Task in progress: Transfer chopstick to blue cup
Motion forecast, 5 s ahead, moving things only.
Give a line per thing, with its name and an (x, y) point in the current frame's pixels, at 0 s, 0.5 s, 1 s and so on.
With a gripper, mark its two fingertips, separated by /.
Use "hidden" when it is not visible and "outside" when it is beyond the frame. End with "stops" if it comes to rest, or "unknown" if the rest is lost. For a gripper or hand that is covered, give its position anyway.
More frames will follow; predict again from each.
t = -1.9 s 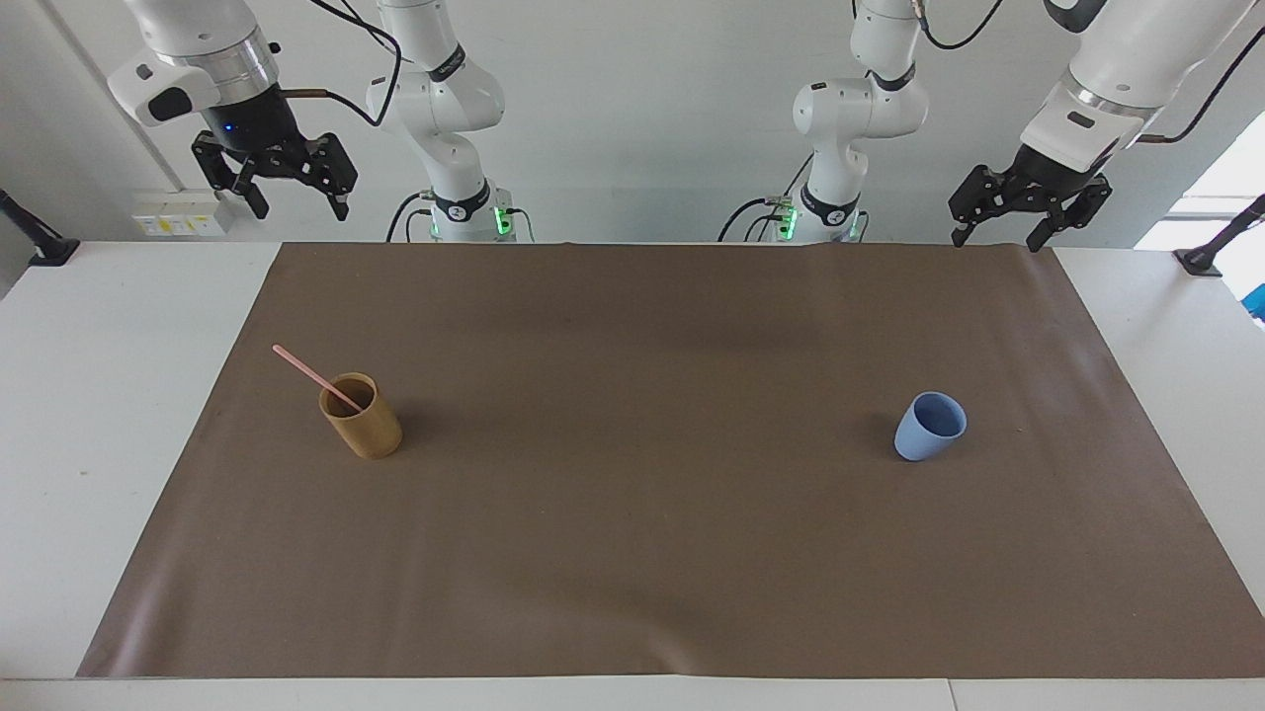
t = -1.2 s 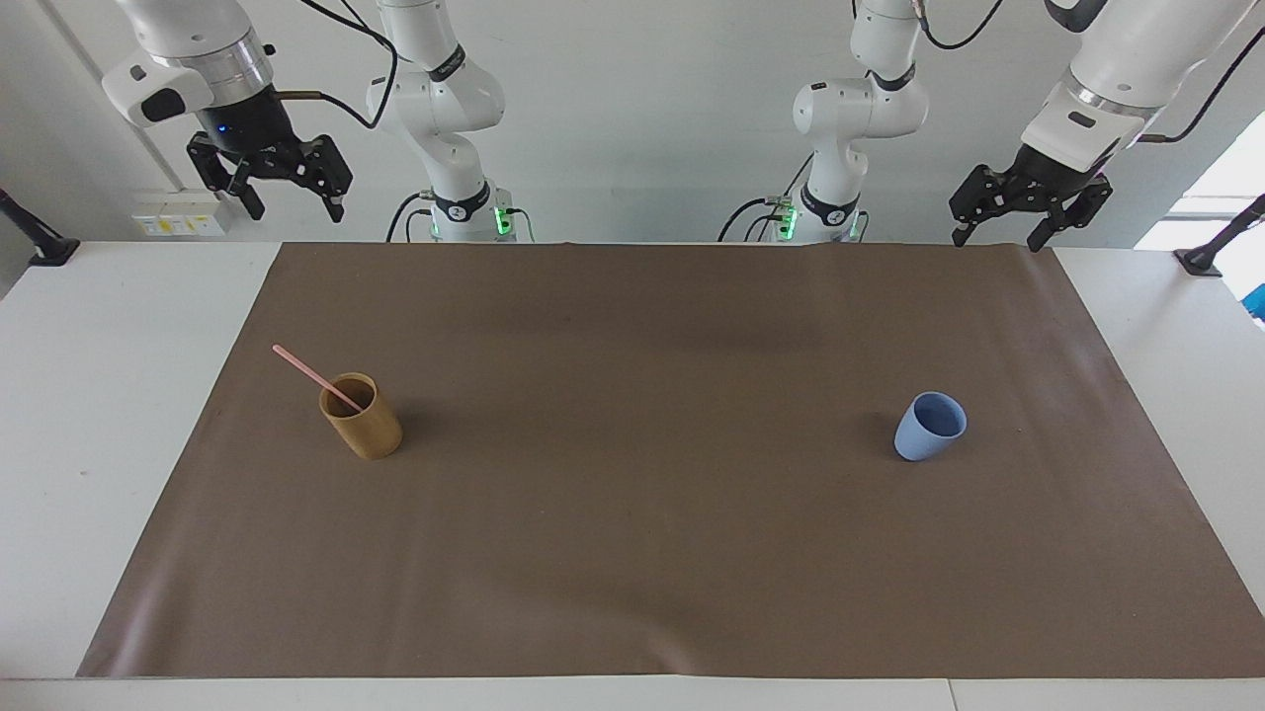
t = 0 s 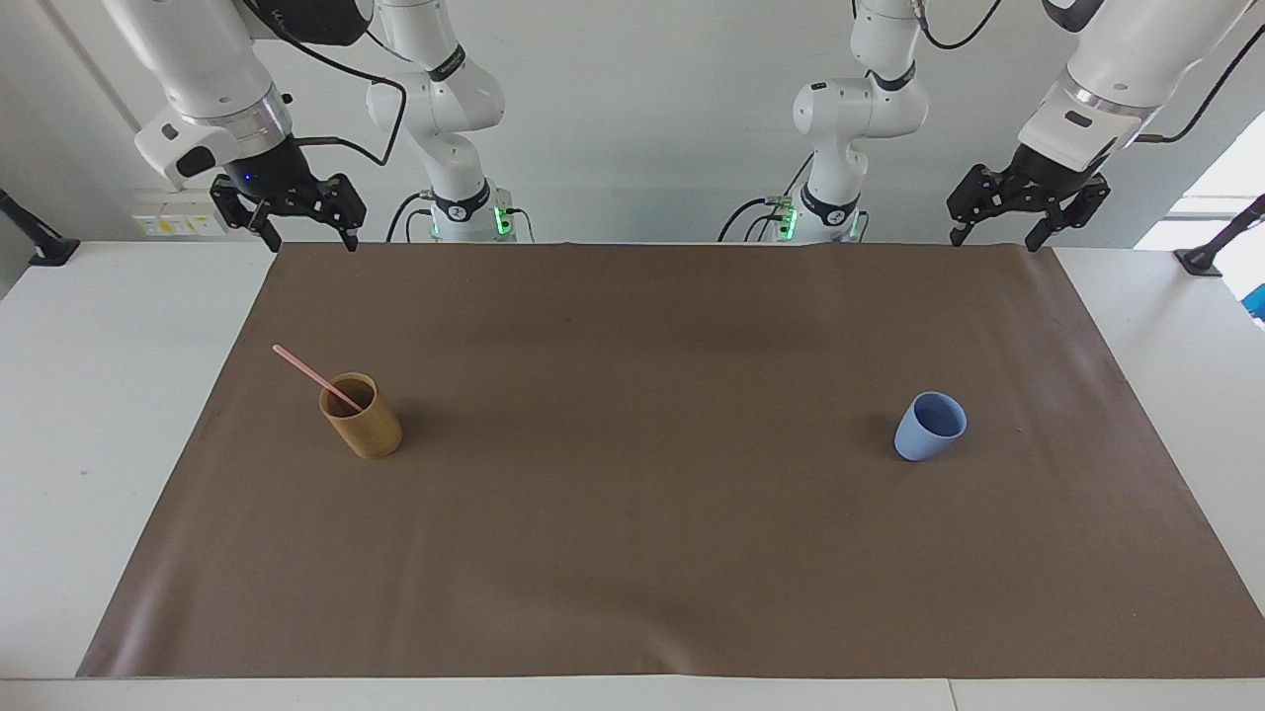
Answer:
blue cup: (929, 427) (929, 427) (929, 427) (929, 427) (929, 427) (929, 427) (929, 427) (929, 427) (925, 419) (863, 397) (728, 372)
robot's left gripper: (960, 241)/(1031, 245) (960, 241)/(1031, 245) (966, 247)/(1038, 251) (987, 258)/(1059, 260) (1003, 326)/(1071, 329) (968, 379)/(1029, 383) (945, 411)/(1001, 414) (933, 419)/(983, 421) (951, 423)/(956, 424) (899, 402)/(902, 402) (745, 372)/(748, 372)
robot's right gripper: (279, 247)/(351, 247) (270, 254)/(344, 254) (269, 247)/(343, 248) (269, 247)/(343, 248) (269, 247)/(343, 248) (269, 247)/(343, 248) (269, 247)/(342, 248) (272, 247)/(345, 247) (272, 247)/(345, 247) (274, 266)/(347, 246) (269, 349)/(314, 303)

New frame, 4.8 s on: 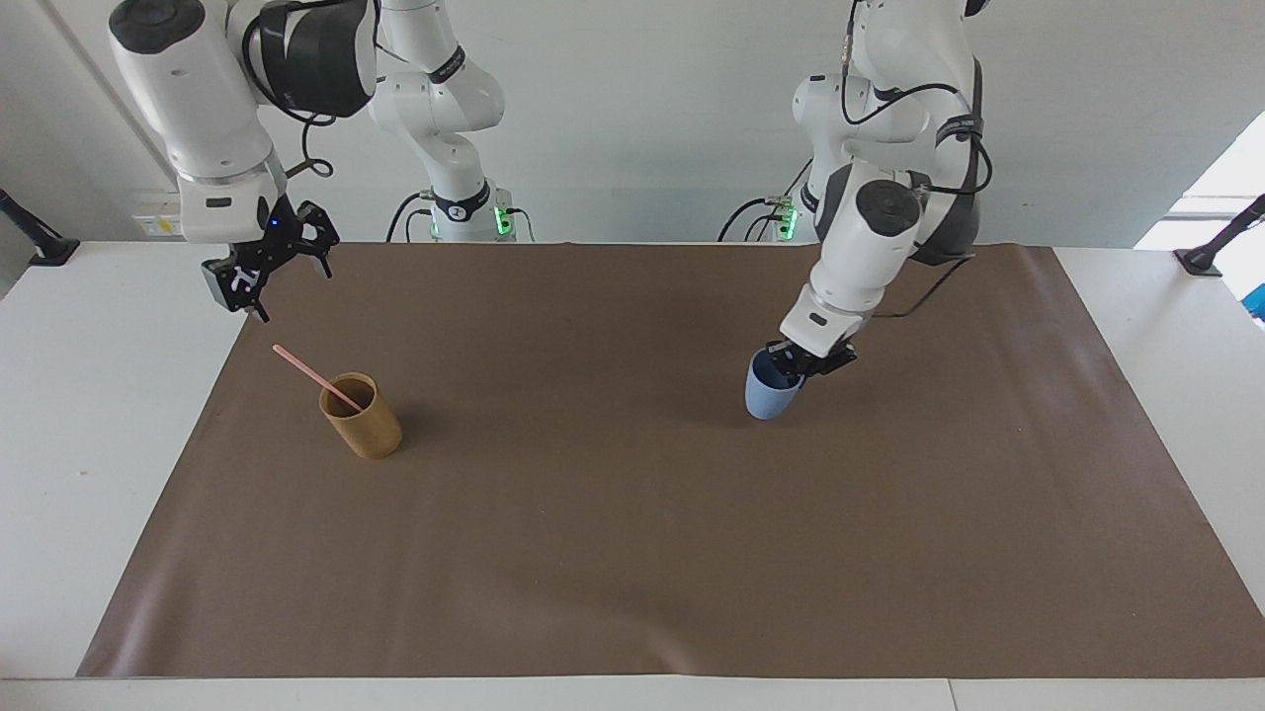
blue cup: (773, 385) (681, 358) (655, 350) stops
pink chopstick: (330, 389) (330, 389) (331, 389) (337, 389) (343, 385) (344, 377) (334, 364) (326, 309) (389, 272) (522, 271) (602, 274)
wooden cup: (360, 415) (360, 415) (360, 415) (360, 415) (364, 411) (377, 395) stops
robot's left gripper: (795, 386)/(798, 386) (686, 356)/(689, 356) (671, 351)/(673, 351) (654, 349)/(695, 350) (684, 318)/(740, 319) (800, 314)/(863, 318) (924, 263)/(997, 269) (956, 241)/(1029, 245) stops
robot's right gripper: (264, 316)/(322, 277) (289, 392)/(321, 342) (289, 384)/(315, 339) (284, 369)/(305, 333) (292, 355)/(295, 350) (287, 354)/(289, 351) (272, 336)/(274, 333) (247, 267)/(250, 264) (319, 224)/(321, 221) (480, 233)/(482, 230) (574, 222)/(575, 219)

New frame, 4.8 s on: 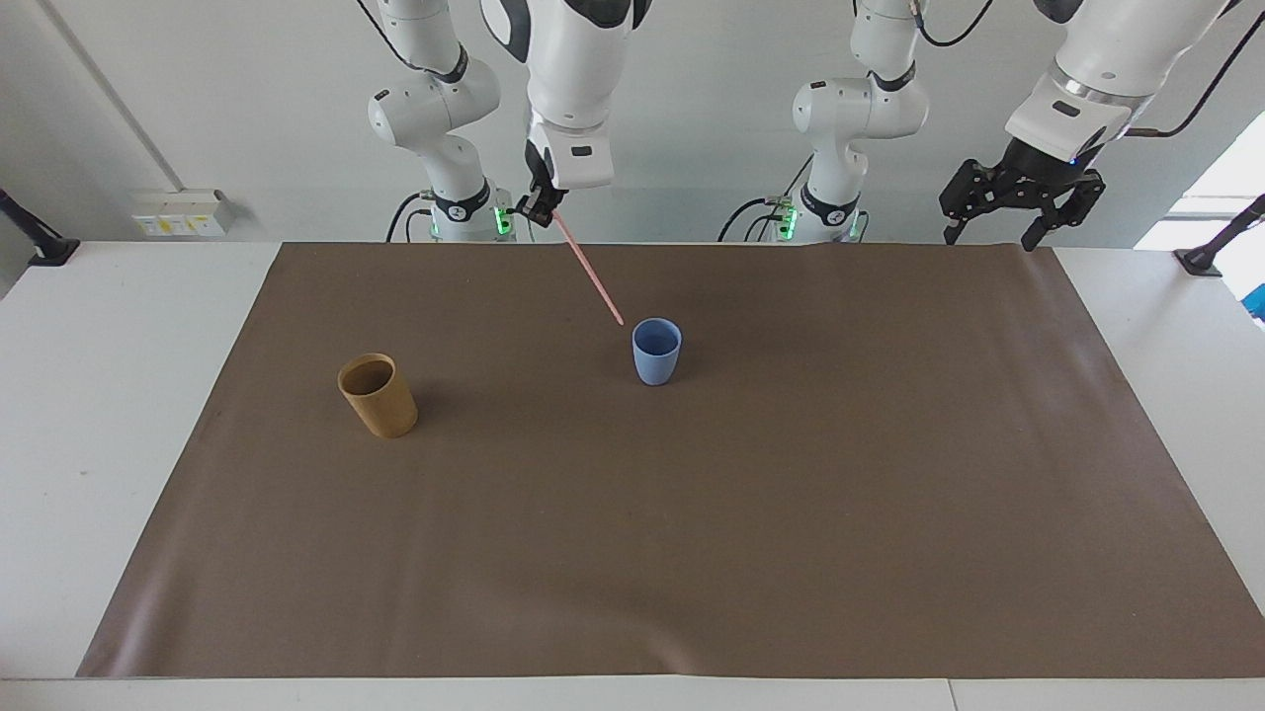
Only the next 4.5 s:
pink chopstick: (587, 267) (617, 282) (640, 297) (640, 312) stops
robot's right gripper: (540, 224)/(542, 222) (597, 223)/(599, 221) (603, 257)/(605, 255) (611, 277)/(613, 274) (610, 295)/(631, 272) (560, 285)/(608, 254) (432, 283)/(501, 266) (336, 275)/(408, 278) (266, 238)/(338, 244) (262, 228)/(334, 233)

